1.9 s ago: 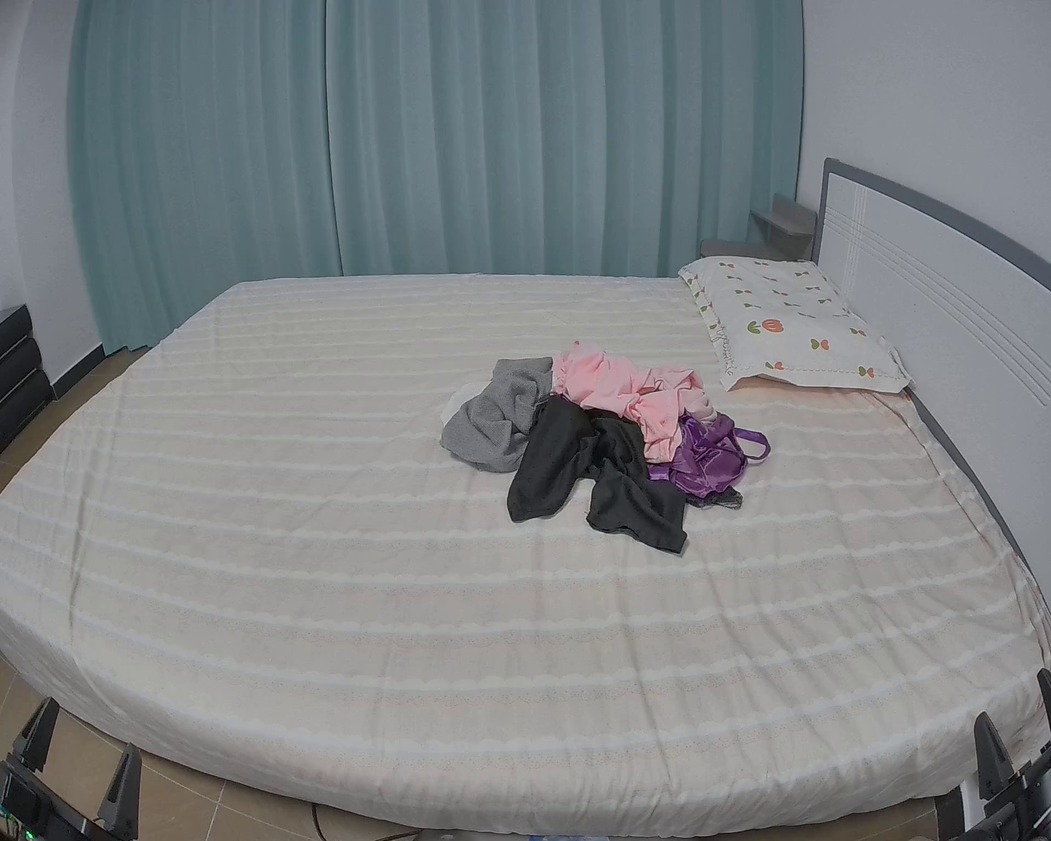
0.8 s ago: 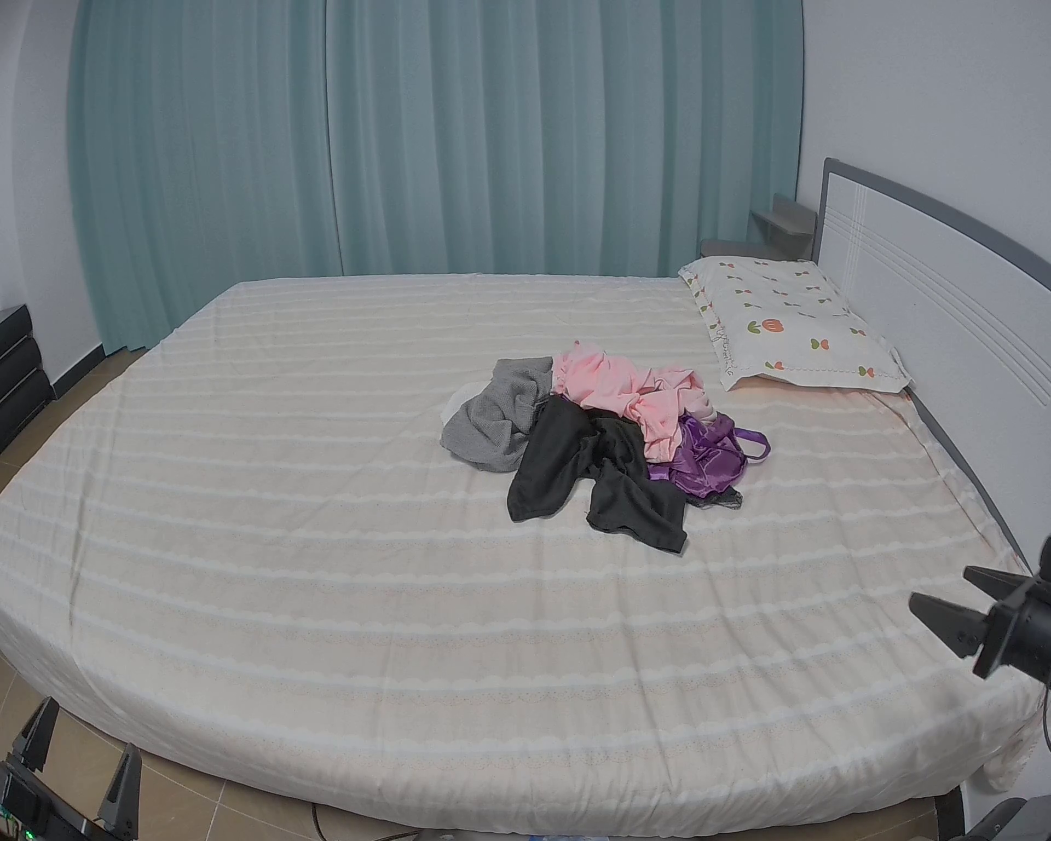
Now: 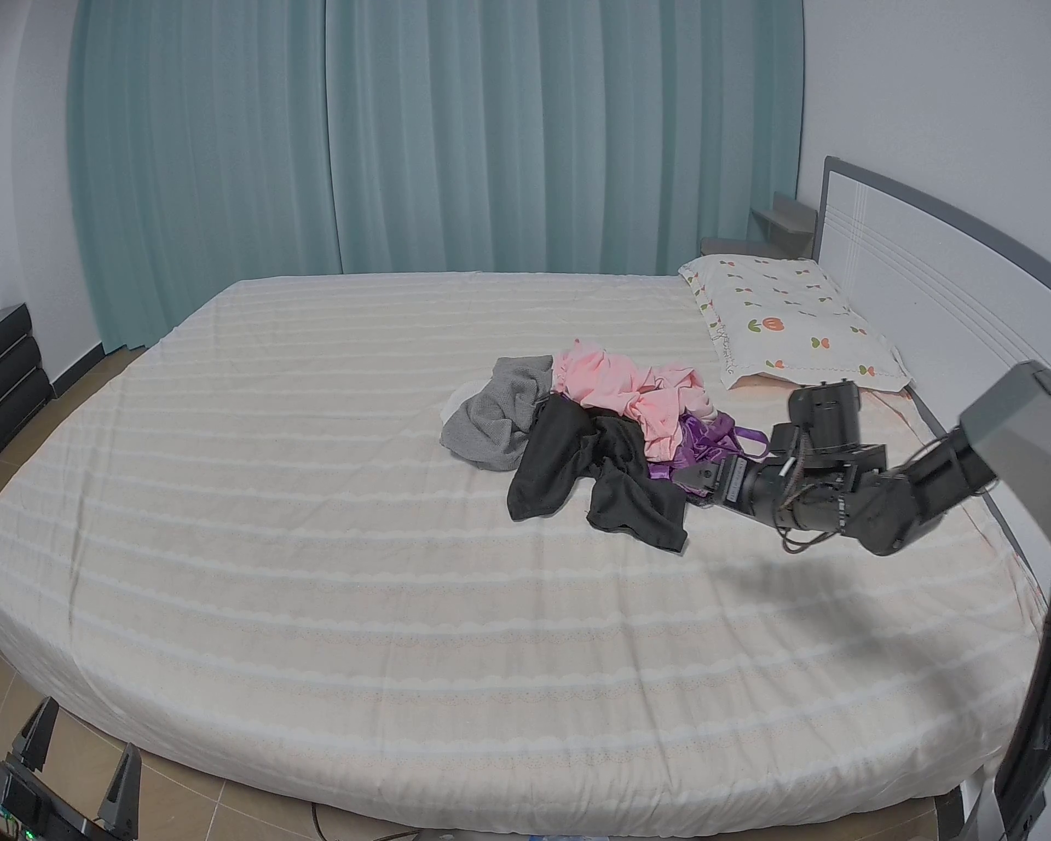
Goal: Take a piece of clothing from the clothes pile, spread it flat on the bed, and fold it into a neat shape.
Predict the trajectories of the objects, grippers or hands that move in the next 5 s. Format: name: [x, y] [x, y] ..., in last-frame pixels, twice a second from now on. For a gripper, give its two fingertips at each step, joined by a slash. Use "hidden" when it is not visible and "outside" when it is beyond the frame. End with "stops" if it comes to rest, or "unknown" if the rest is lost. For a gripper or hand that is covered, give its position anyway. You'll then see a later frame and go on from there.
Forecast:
black T-shirt: [596, 470] [596, 470] [596, 470] [596, 470] [602, 475] [634, 501] [662, 540] [681, 522] [683, 521] stops
robot's left gripper: [55, 700]/[131, 745] [54, 700]/[131, 745] [54, 700]/[131, 745] [54, 700]/[131, 745] [54, 700]/[130, 745] [49, 697]/[122, 737] [42, 618]/[108, 683] [214, 608]/[288, 669] [377, 612]/[460, 656] [472, 600]/[551, 629] [485, 575]/[558, 595]
robot's right gripper: [679, 479]/[739, 504] [646, 509]/[700, 537] [628, 503]/[680, 533] [653, 520]/[656, 523] [670, 519]/[673, 521] [710, 464]/[713, 467] [746, 425]/[748, 429] [757, 385]/[758, 390] [760, 381]/[761, 386] [763, 366]/[764, 371] [769, 355]/[769, 360]

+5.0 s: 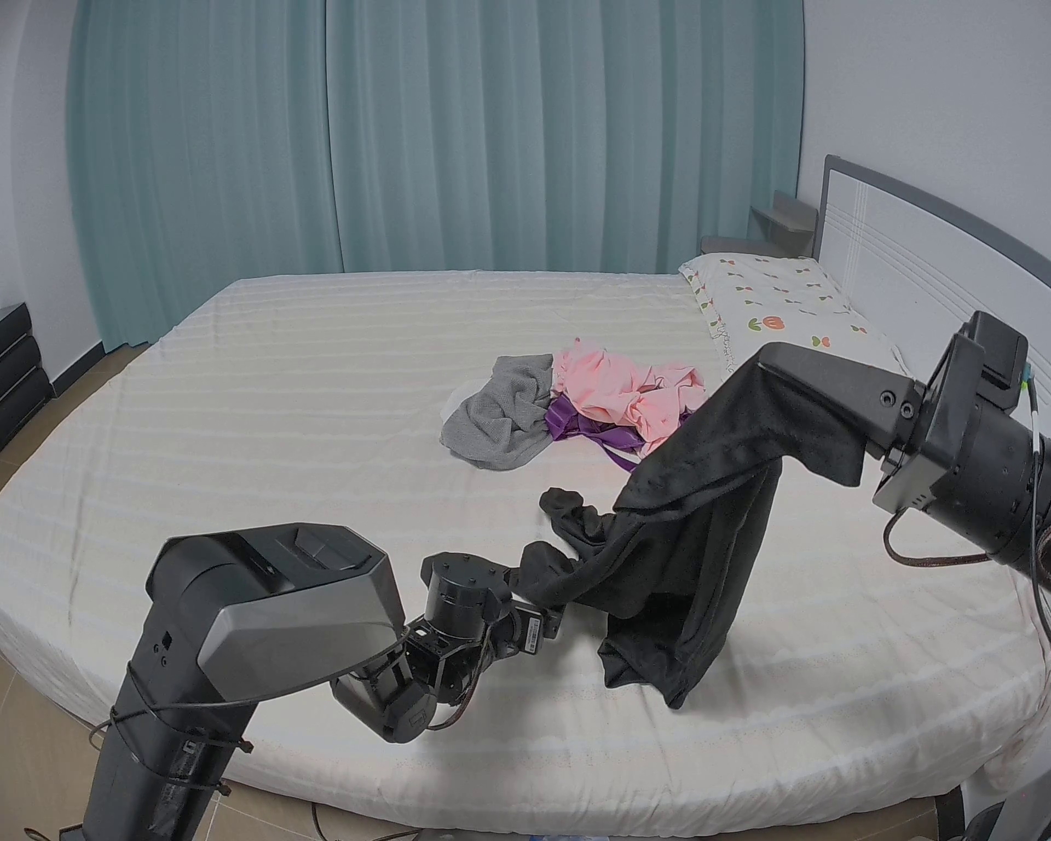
black T-shirt: [688, 516] [681, 526] [657, 496] [614, 446] [581, 541] [564, 588] [562, 587] [565, 561] [567, 557] [589, 555] [615, 557]
robot's left gripper: [485, 575]/[558, 595] [495, 571]/[500, 572] [419, 477]/[424, 477] [333, 329]/[338, 326] [356, 472]/[361, 469] [363, 555]/[367, 552] [363, 568]/[368, 565] [365, 554]/[369, 551] [367, 547]/[371, 543] [363, 539]/[367, 536] [362, 538]/[366, 534]
robot's right gripper: [769, 355]/[769, 360] [783, 350]/[784, 355] [764, 293]/[766, 297] [784, 164]/[786, 169] [740, 420]/[742, 424] [729, 486]/[731, 490] [735, 511]/[737, 515] [740, 504]/[742, 508] [737, 506]/[739, 510] [743, 497]/[745, 501] [745, 483]/[747, 487]

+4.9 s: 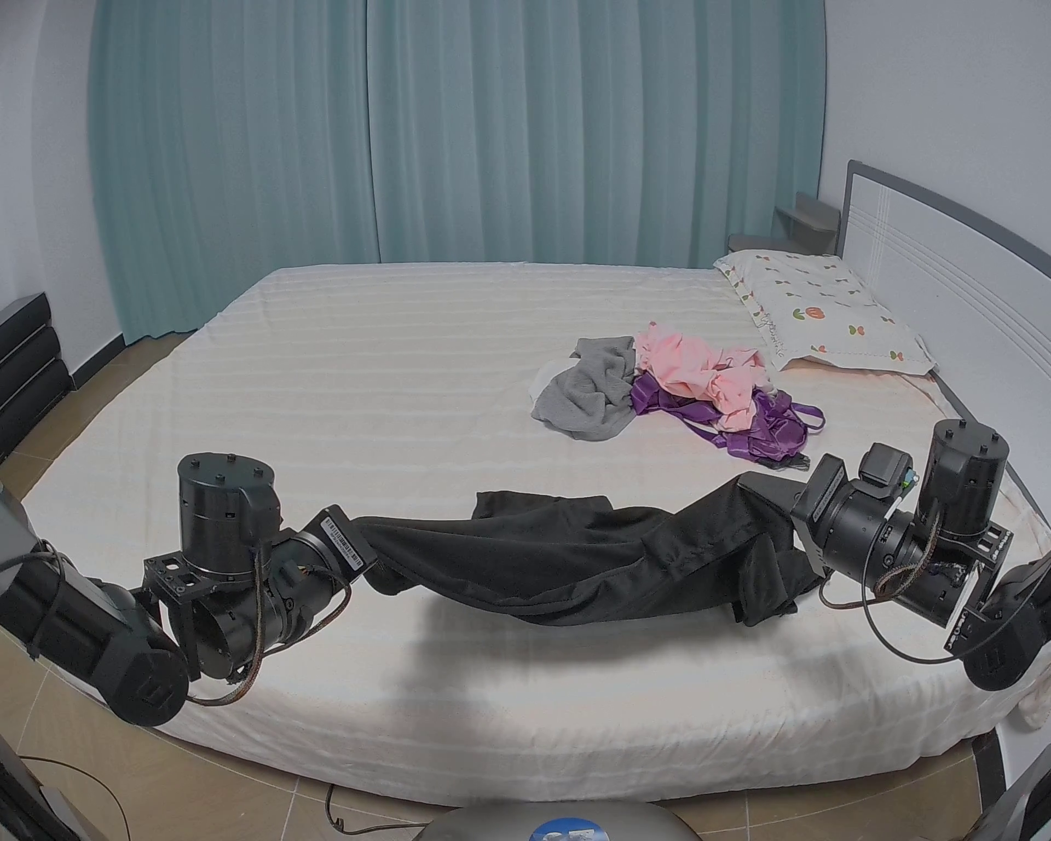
black T-shirt: [611, 555] [630, 566] [639, 572] [640, 576] [640, 579] [639, 581] [637, 580] [624, 545] [586, 465] [589, 487] [582, 539]
robot's left gripper: [362, 538]/[366, 534] [362, 537]/[366, 534] [357, 539]/[361, 536] [352, 539]/[356, 535] [349, 538]/[353, 535] [338, 547]/[343, 544] [338, 570]/[342, 567] [274, 519]/[278, 516] [247, 354]/[251, 349] [326, 342]/[331, 337] [362, 392]/[366, 388]
robot's right gripper: [745, 481]/[747, 485] [745, 482]/[747, 486] [747, 480]/[749, 483] [748, 480]/[750, 484] [749, 478]/[751, 481] [772, 482]/[774, 486] [807, 488]/[808, 492] [902, 405]/[902, 409] [906, 188]/[907, 194] [821, 224]/[824, 228] [765, 282]/[768, 286]

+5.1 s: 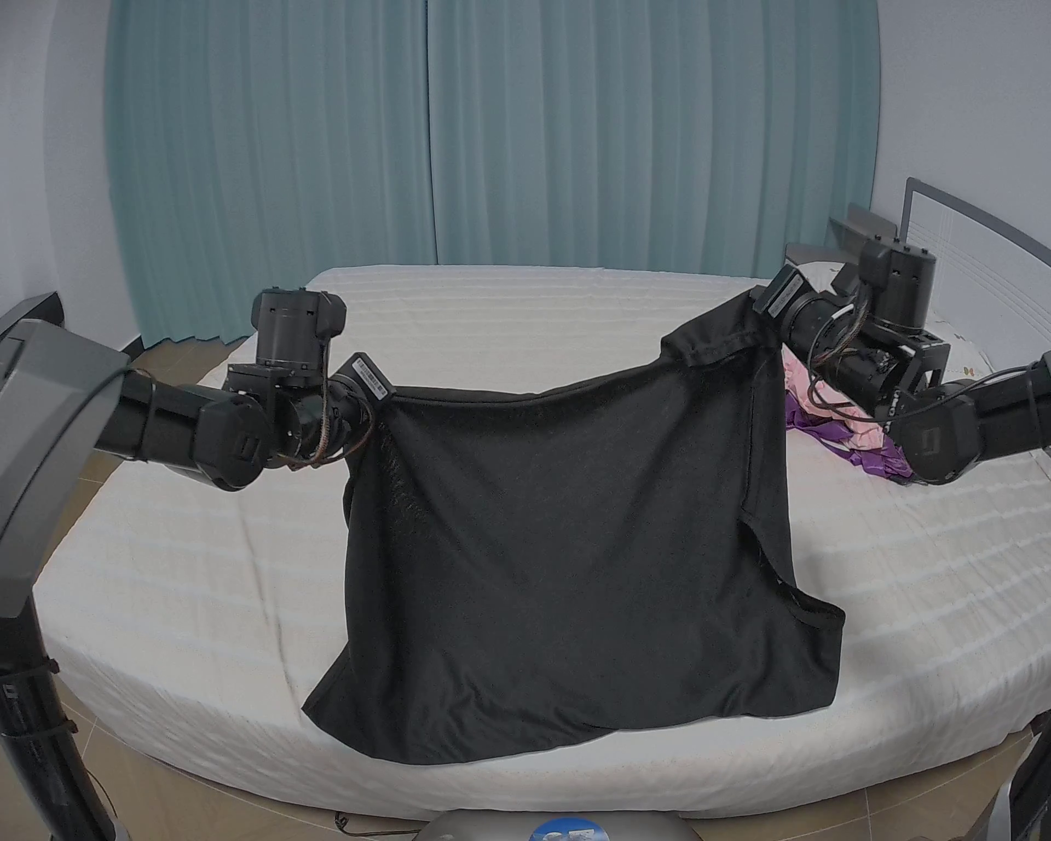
black T-shirt: [580, 550] [575, 581] [571, 606] [571, 606] [571, 606] [571, 606] [571, 606] [572, 606] [573, 606] [573, 599] [569, 590]
robot's left gripper: [367, 405]/[371, 401] [399, 437]/[402, 434] [378, 497]/[427, 451] [354, 507]/[402, 462] [343, 537]/[389, 486] [337, 564]/[369, 495] [334, 579]/[364, 510] [332, 585]/[363, 515] [330, 595]/[362, 527] [327, 608]/[362, 541] [332, 609]/[368, 542]
robot's right gripper: [756, 298]/[759, 302] [727, 366]/[732, 370] [702, 395]/[748, 437] [715, 411]/[760, 453] [705, 455]/[752, 494] [669, 500]/[718, 540] [680, 504]/[727, 542] [758, 465]/[799, 506] [760, 470]/[797, 518] [758, 521]/[790, 574] [760, 537]/[792, 590]

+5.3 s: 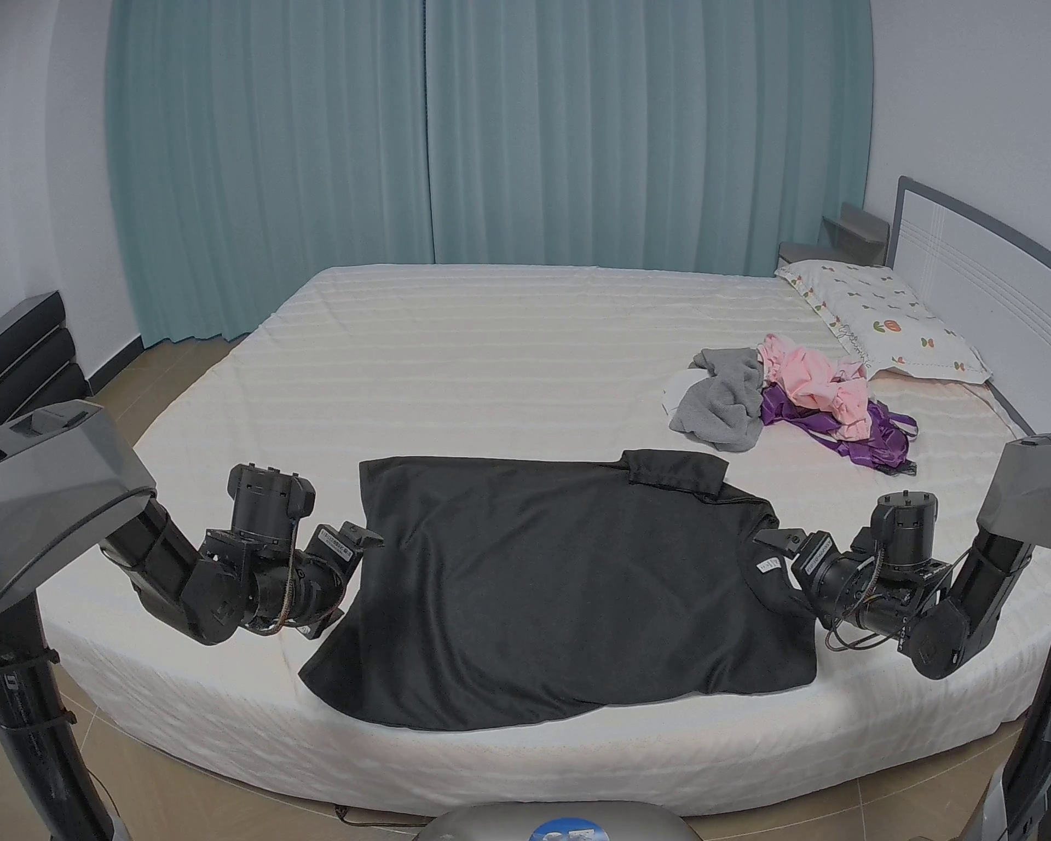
black T-shirt: [565, 585] [555, 580] [544, 575] [540, 571] [540, 567] [540, 567] [538, 567] [536, 565] [535, 562] [532, 555] [527, 547]
robot's left gripper: [338, 608]/[375, 540] [324, 607]/[363, 539] [298, 639]/[339, 574] [273, 672]/[322, 617] [268, 661]/[315, 606] [287, 650]/[292, 644] [263, 675]/[267, 672] [260, 661]/[263, 659] [256, 649]/[259, 646] [253, 619]/[256, 616] [256, 596]/[258, 592]
robot's right gripper: [760, 539]/[793, 592] [760, 540]/[793, 593] [758, 543]/[791, 596] [758, 547]/[791, 600] [757, 550]/[791, 602] [756, 551]/[790, 604] [761, 560]/[799, 608] [758, 612]/[807, 646] [756, 639]/[778, 652] [754, 573]/[757, 575] [731, 516]/[734, 518]

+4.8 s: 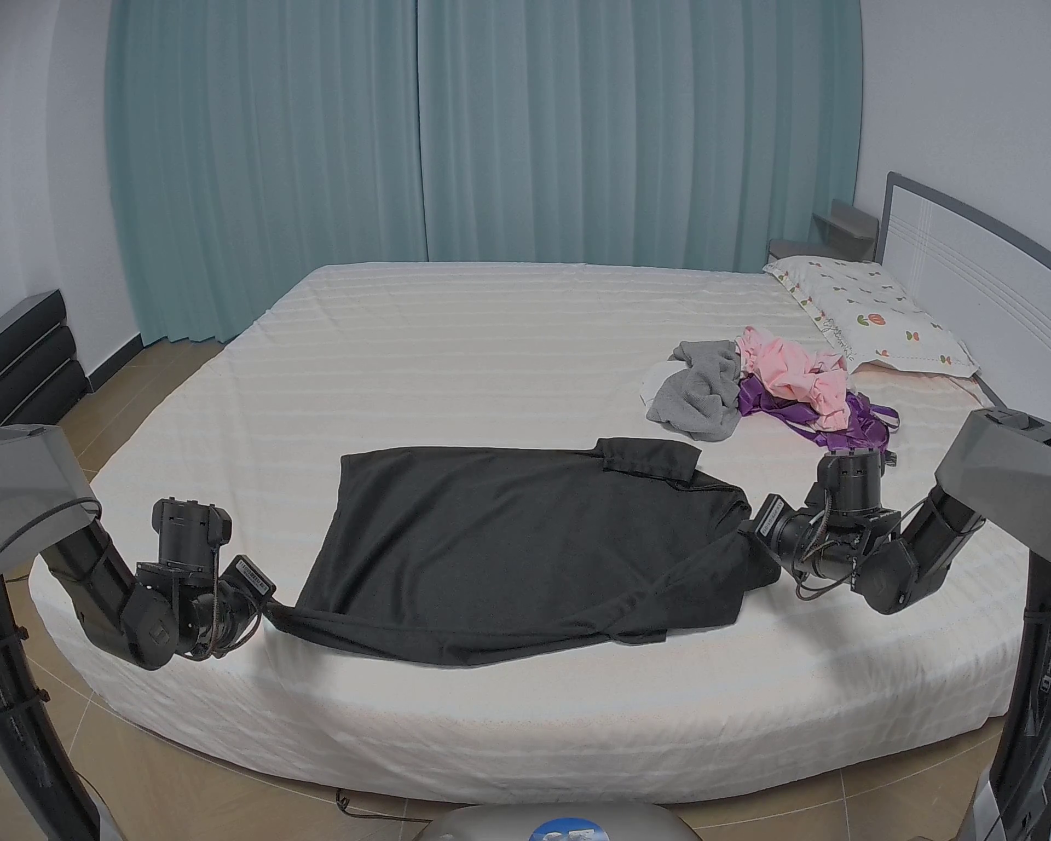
black T-shirt: [529, 549] [525, 545] [525, 545] [525, 545] [525, 545] [531, 553] [538, 563] [545, 573] stops
robot's left gripper: [255, 601]/[257, 597] [259, 595]/[261, 592] [260, 600]/[262, 597] [259, 603]/[261, 600] [259, 603]/[261, 599] [259, 604]/[261, 601] [259, 615]/[262, 612] [257, 625]/[260, 623] [261, 635]/[264, 633] [261, 629]/[264, 627] [251, 580]/[254, 577]
robot's right gripper: [742, 529]/[745, 532] [718, 514]/[721, 517] [711, 500]/[754, 542] [712, 549]/[756, 591] [702, 584]/[723, 602] [736, 602]/[738, 604] [775, 633]/[778, 635] [784, 646]/[814, 663] [752, 616]/[801, 647] [752, 599]/[755, 601] [744, 529]/[747, 531]

